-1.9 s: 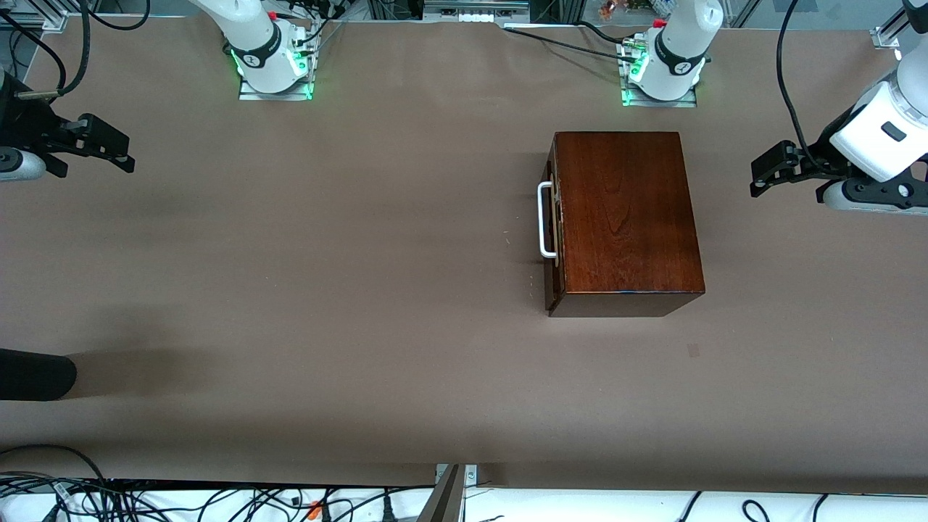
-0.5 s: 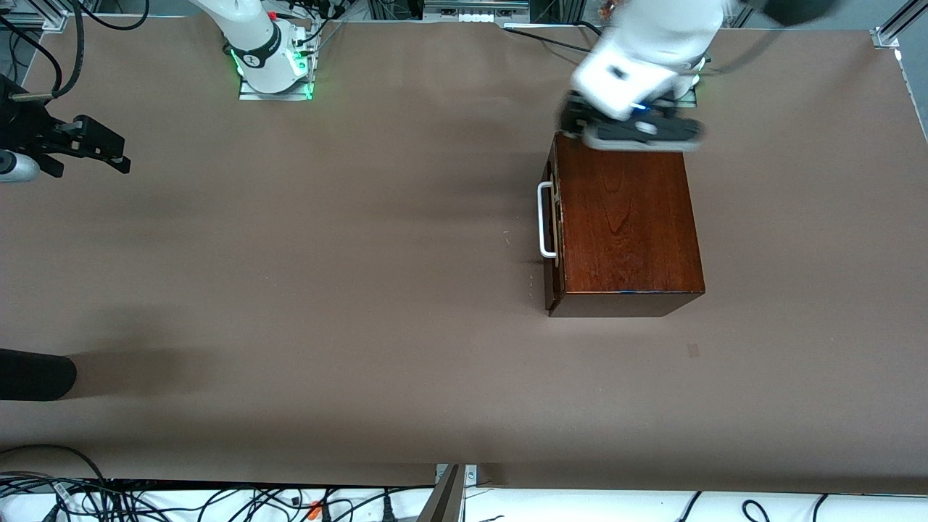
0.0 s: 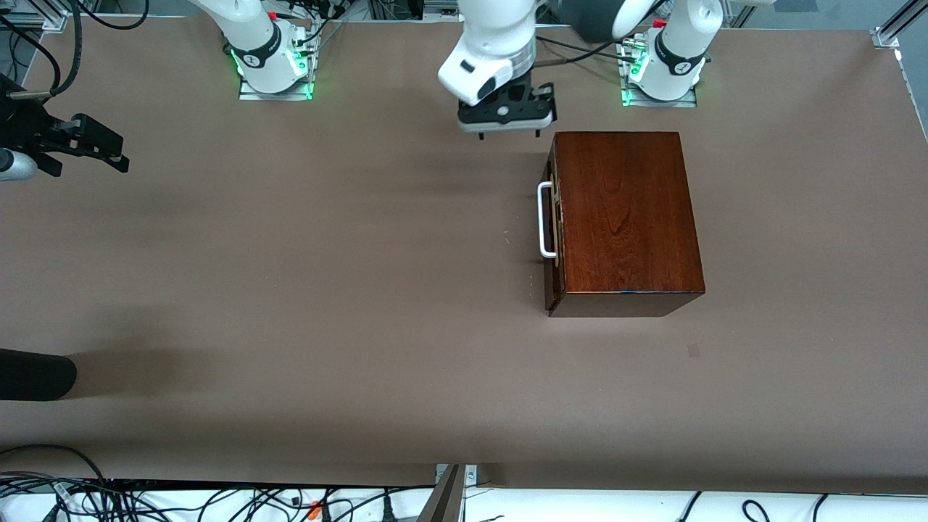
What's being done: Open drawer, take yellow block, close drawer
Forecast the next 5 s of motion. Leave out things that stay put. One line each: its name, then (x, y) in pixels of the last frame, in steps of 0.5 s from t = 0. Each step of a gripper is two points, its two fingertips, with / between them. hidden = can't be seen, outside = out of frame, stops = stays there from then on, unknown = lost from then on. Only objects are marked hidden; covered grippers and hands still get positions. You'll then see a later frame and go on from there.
wooden drawer with white handle: (612, 222) (612, 222) (612, 222) (612, 222) (612, 222) (612, 222) (601, 222) (587, 222) (580, 222) (565, 222) (552, 222)
yellow block: hidden hidden hidden hidden hidden hidden hidden (551, 218) (545, 218) (529, 218) (516, 218)
robot's left gripper: (483, 136)/(534, 133) (485, 175)/(530, 177) (498, 199)/(540, 201) (510, 215)/(550, 218) (507, 216)/(547, 216) (504, 218)/(544, 217) (495, 220)/(534, 218) (476, 219)/(515, 218) (468, 219)/(507, 217) (454, 219)/(493, 216) (438, 217)/(477, 214)

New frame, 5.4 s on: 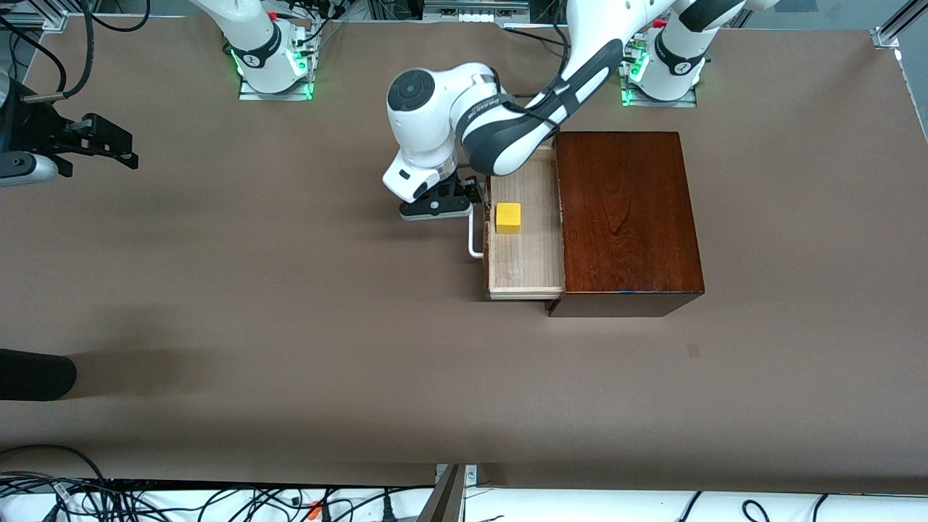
robot's left gripper: (426, 212)/(467, 209) (456, 198)/(505, 193) (594, 218)/(650, 216) (690, 232)/(745, 230) (745, 204)/(802, 206) (751, 187)/(809, 190) (752, 186)/(811, 188) stops
robot's right gripper: (73, 171)/(134, 164) (86, 181)/(145, 171) (134, 184)/(188, 159) (254, 173)/(297, 137) (382, 201)/(409, 162) (466, 216)/(480, 177) (510, 202)/(515, 166) (508, 214)/(509, 179) (502, 223)/(503, 187) (506, 228)/(506, 193) (507, 230)/(507, 196)

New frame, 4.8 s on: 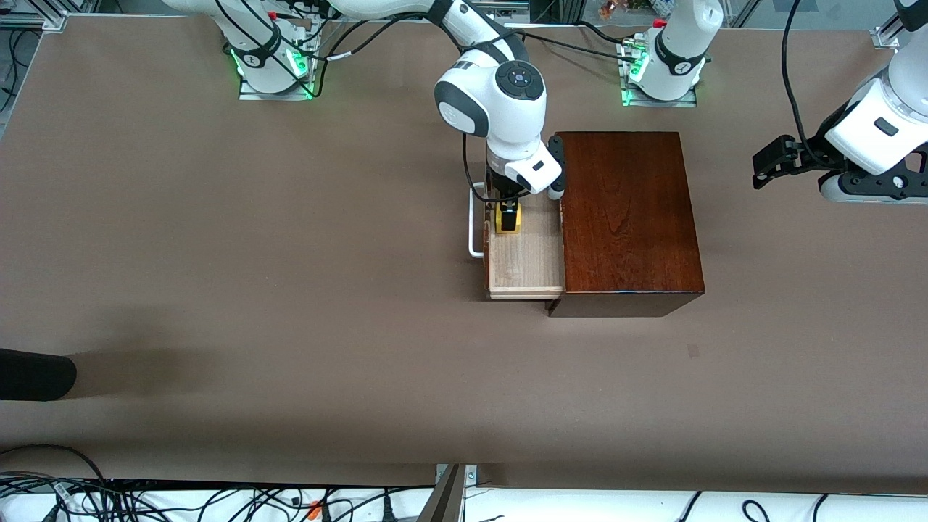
yellow block: (508, 218) (508, 216) (497, 199) (457, 184) (355, 202) (257, 201) (178, 190) (183, 206) (212, 228) (232, 250) (246, 269)
robot's left gripper: (756, 183)/(817, 185) (756, 183)/(817, 186) (756, 183)/(817, 185) (759, 179)/(822, 183) (728, 173)/(791, 181) (580, 133)/(633, 156) (471, 107)/(507, 140) (442, 134)/(455, 174) (461, 180)/(460, 219) (471, 191)/(469, 228) (487, 198)/(488, 236)
robot's right gripper: (507, 230)/(507, 195) (508, 225)/(508, 205) (507, 208)/(508, 186) (458, 192)/(466, 167) (343, 208)/(364, 183) (239, 213)/(269, 189) (153, 195)/(183, 177) (165, 207)/(194, 198) (201, 227)/(228, 224) (217, 250)/(242, 249) (236, 276)/(259, 274)

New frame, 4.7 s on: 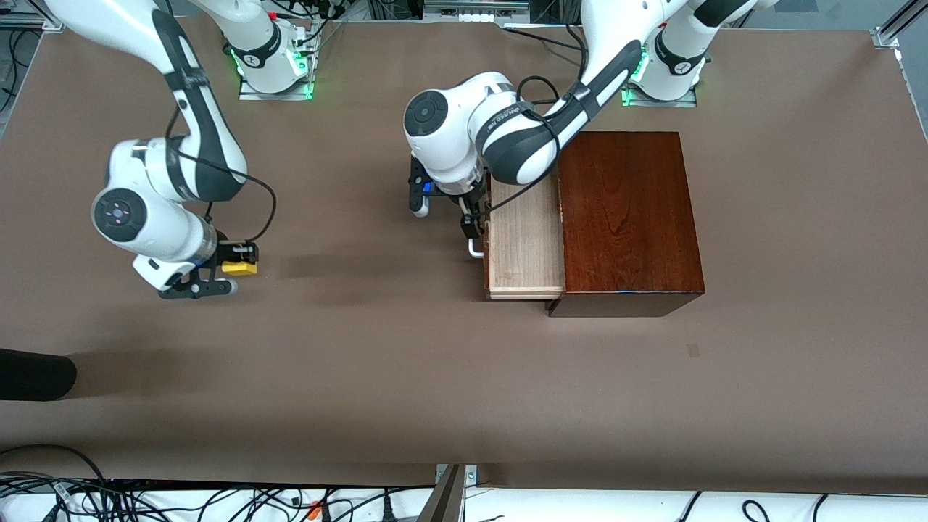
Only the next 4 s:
wooden drawer with white handle: (544, 222) (562, 222) (587, 222) (610, 222) stops
yellow block: (239, 261) (251, 275) (258, 283) stops
robot's left gripper: (480, 193)/(480, 231) (496, 202)/(498, 241) (519, 201)/(521, 240) (550, 199)/(555, 239) (522, 191)/(540, 227) (520, 183)/(556, 216) (601, 183)/(658, 206) (705, 188)/(769, 197) (753, 193)/(815, 195)
robot's right gripper: (225, 262)/(250, 260) (242, 284)/(265, 282) (245, 284)/(267, 283) (244, 286)/(266, 284) (237, 287)/(269, 285) (223, 290)/(264, 287) (170, 266)/(218, 264) (109, 195)/(167, 193) (96, 175)/(155, 172)

